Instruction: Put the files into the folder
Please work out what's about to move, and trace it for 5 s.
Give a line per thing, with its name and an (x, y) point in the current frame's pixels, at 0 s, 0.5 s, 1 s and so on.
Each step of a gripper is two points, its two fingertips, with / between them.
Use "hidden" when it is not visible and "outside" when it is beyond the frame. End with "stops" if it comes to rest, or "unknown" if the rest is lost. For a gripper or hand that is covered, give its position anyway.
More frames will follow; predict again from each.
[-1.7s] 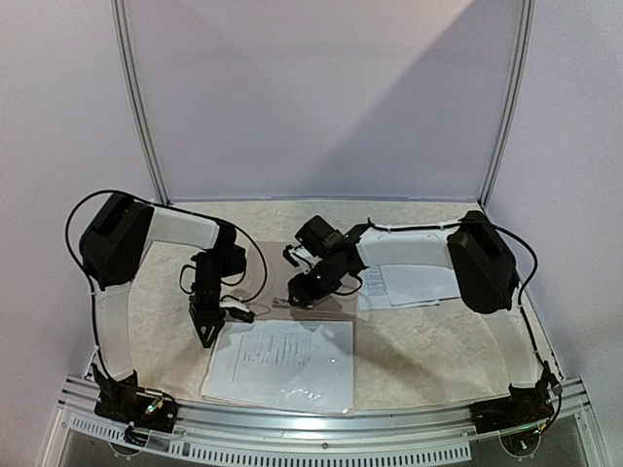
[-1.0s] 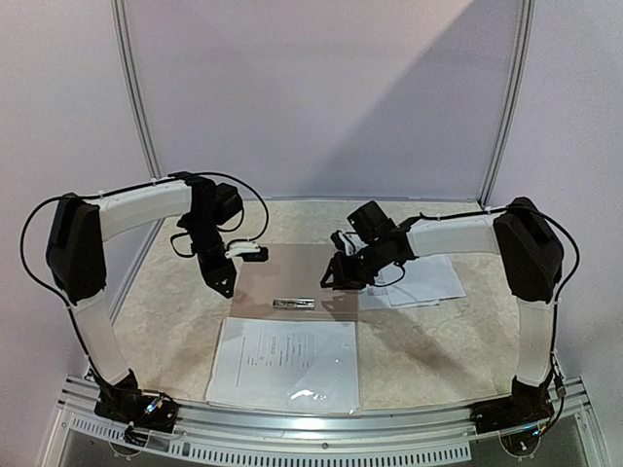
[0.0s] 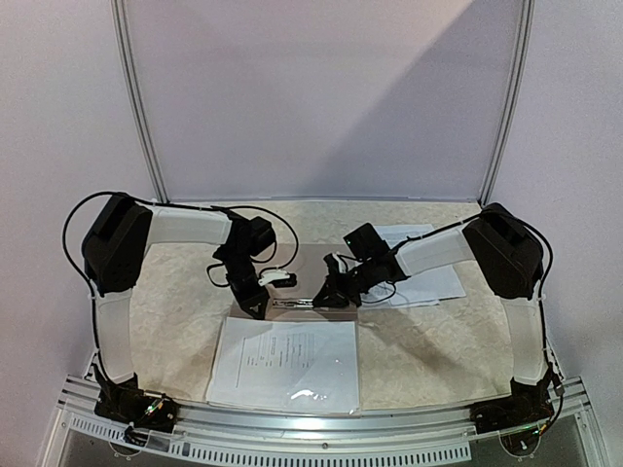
open brown folder with metal clip: (292, 323) (292, 323) (292, 322) (292, 319) (289, 315) stops
robot's left gripper: (260, 318)/(262, 320) (260, 318)/(262, 320) (260, 318)/(262, 321) (258, 321)/(259, 325) (257, 321)/(258, 325) (257, 321)/(257, 324) (257, 314)/(258, 324) (261, 294)/(267, 316) (265, 291)/(270, 303) (267, 296)/(269, 303) (267, 296)/(269, 304)
robot's right gripper: (313, 305)/(314, 305) (315, 307)/(315, 307) (316, 307)/(317, 307) (314, 300)/(314, 301) (308, 291)/(308, 291) (303, 287)/(304, 287) stops

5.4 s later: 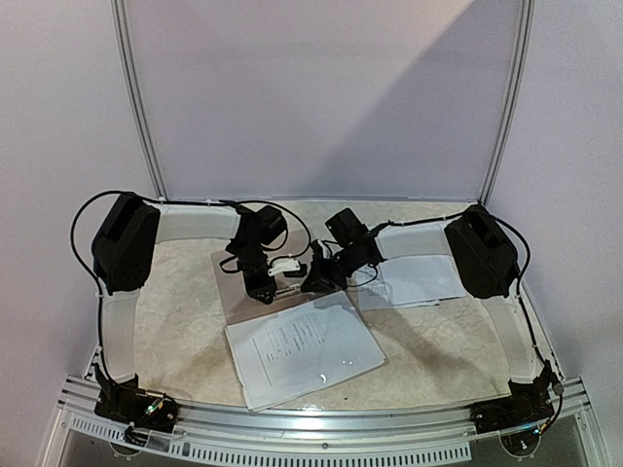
half-printed paper sheet: (415, 264) (415, 264) (415, 264) (415, 264) (415, 264) (415, 264) (415, 264) (415, 264) (414, 264) (408, 269) (402, 276)
fully printed paper sheet: (392, 268) (392, 268) (392, 268) (392, 268) (392, 268) (392, 268) (392, 268) (392, 268) (391, 268) (386, 273) (379, 281)
robot's left gripper: (267, 297)/(269, 305) (267, 298)/(268, 307) (266, 300)/(267, 309) (265, 296)/(268, 313) (253, 280)/(258, 295) (230, 282)/(237, 296) (211, 286)/(219, 300) (193, 312)/(201, 327) (188, 317)/(196, 332) (186, 312)/(195, 327) (188, 297)/(197, 312)
robot's right gripper: (304, 290)/(305, 290) (305, 291)/(305, 291) (303, 283)/(303, 283) (303, 280)/(305, 281) (291, 286)/(294, 287) (270, 288)/(273, 289) (254, 288)/(257, 289) (315, 263)/(330, 265) (343, 284)/(357, 284) (335, 297)/(345, 297) (325, 314)/(338, 314)

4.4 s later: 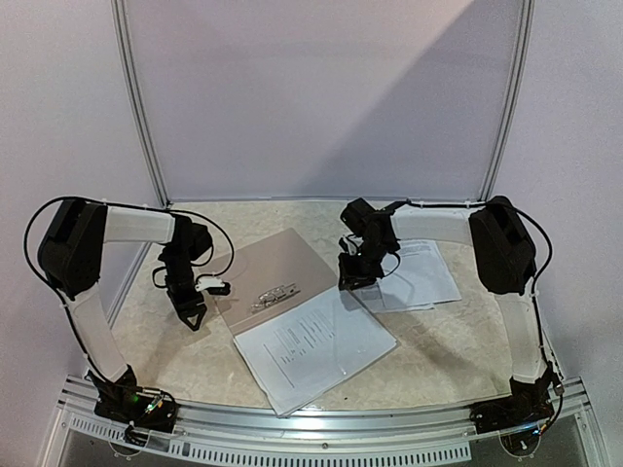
open brown folder with metal clip: (288, 313) (279, 317) (270, 322) (261, 326) stops
half-printed paper sheet: (410, 268) (403, 274) (396, 281) (390, 288) (398, 279) (403, 242) (389, 252) (386, 262) (384, 267) stops
fully printed paper sheet: hidden hidden hidden (387, 288) (396, 279) (401, 242) (387, 252) (384, 262) (382, 267) stops
fully printed paper sheet: (387, 271) (380, 279) (373, 288) (365, 296) stops
robot's left gripper: (187, 314)/(195, 330) (188, 300)/(197, 315) (187, 289)/(195, 305) (186, 291)/(194, 306) (190, 280)/(198, 297) (213, 242)/(220, 259) (297, 188)/(302, 209) (342, 171)/(348, 199) (369, 191)/(371, 213) (367, 180)/(371, 211) (368, 197)/(369, 200)
robot's right gripper: (339, 290)/(349, 290) (320, 323)/(330, 323) (387, 264)/(423, 263) (409, 293)/(429, 290) (427, 291)/(427, 291) (439, 245)/(440, 245) (428, 245)/(428, 245) (424, 256)/(425, 256) stops

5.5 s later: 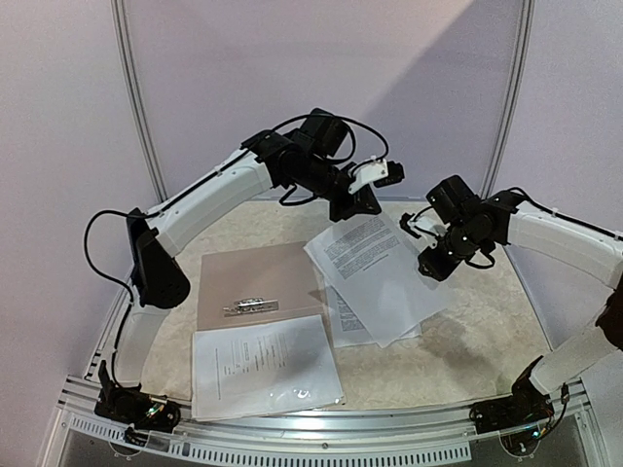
half-printed paper sheet: (381, 275) (397, 290) (407, 247) (402, 259) (396, 264) (399, 258) (400, 257) (398, 260) (408, 258) (410, 260) (411, 254)
fully printed paper sheet: (379, 275) (395, 290) (405, 247) (400, 259) (394, 264) (397, 258) (398, 257) (396, 260) (405, 258) (407, 260) (408, 254)
robot's left gripper: (378, 212)/(378, 212) (389, 231)/(389, 231) (376, 187)/(376, 187) (377, 196)/(378, 196) (378, 201)/(378, 201) (377, 204)/(378, 204) (376, 212)/(376, 212) (378, 215)/(378, 215) (367, 203)/(367, 237) (315, 235)/(312, 246) (315, 241)/(307, 260)
robot's right gripper: (422, 271)/(432, 260) (417, 250)/(436, 236) (425, 231)/(439, 220) (405, 222)/(412, 213) (390, 226)/(394, 217) (388, 228)/(393, 218) (393, 213)/(403, 200) (383, 228)/(386, 222) (393, 221)/(394, 220) (413, 210)/(413, 210) (415, 205)/(415, 205)

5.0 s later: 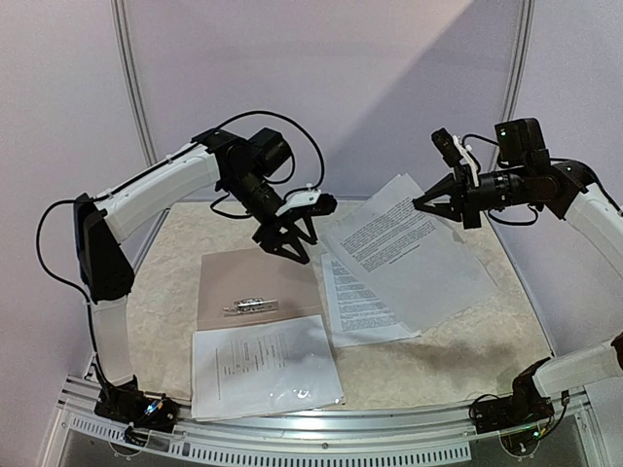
half-printed paper sheet: (411, 253) (411, 252) (412, 252) (412, 253) (412, 254) (412, 256) (412, 256) (408, 258) (402, 265) (388, 289) (396, 295)
fully printed paper sheet: (408, 253) (408, 252) (409, 252) (409, 253) (409, 254) (409, 254) (409, 254) (406, 256) (397, 262) (377, 273) (349, 212)
robot's left gripper: (315, 243)/(306, 262) (319, 243)/(317, 251) (323, 247)/(323, 248) (327, 237)/(325, 242) (327, 235)/(325, 241) (329, 233)/(325, 242) (336, 235)/(332, 244) (353, 236)/(350, 244) (349, 259)/(349, 259) (341, 271)/(341, 272) (334, 238)/(335, 238)
robot's right gripper: (415, 205)/(415, 205) (416, 204)/(416, 204) (417, 204)/(417, 203) (418, 204)/(418, 204) (419, 205)/(419, 205) (420, 205)/(420, 205) (420, 205)/(420, 205) (419, 203)/(419, 203) (402, 212)/(402, 212) (386, 241)/(390, 239) (401, 252)/(416, 249)

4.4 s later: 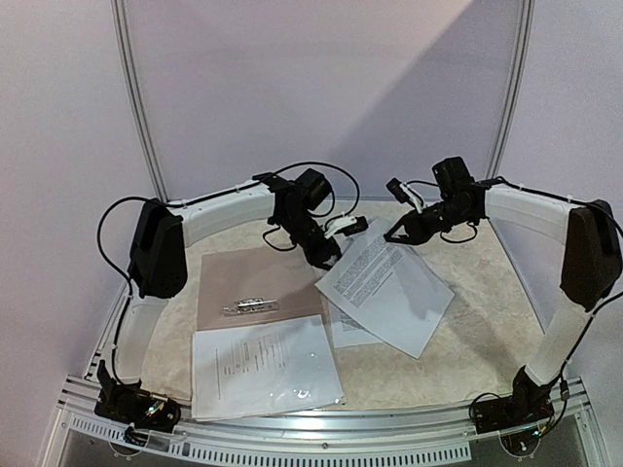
half-printed paper sheet: (387, 288) (395, 294) (402, 300) stops
fully printed paper sheet: (381, 281) (352, 220) (324, 159) (298, 134) (274, 136) (265, 158) (259, 196) (262, 244) (259, 262) (257, 272) (254, 274)
robot's left gripper: (342, 271)/(342, 271) (336, 243)/(336, 244) (297, 170)/(297, 171) (231, 157)/(231, 157) (216, 168)/(216, 168) (216, 174)/(217, 174) (223, 235)/(223, 235) (222, 275)/(222, 275) (222, 293)/(222, 293) (214, 296)/(220, 295) (205, 296)/(215, 295)
robot's right gripper: (386, 238)/(389, 236) (399, 253)/(412, 250) (401, 234)/(428, 231) (364, 157)/(380, 148) (322, 165)/(337, 164) (317, 167)/(317, 167) (296, 195)/(296, 195) (296, 245)/(296, 245) (293, 260)/(293, 260) (293, 261)/(294, 261) (294, 268)/(294, 268)

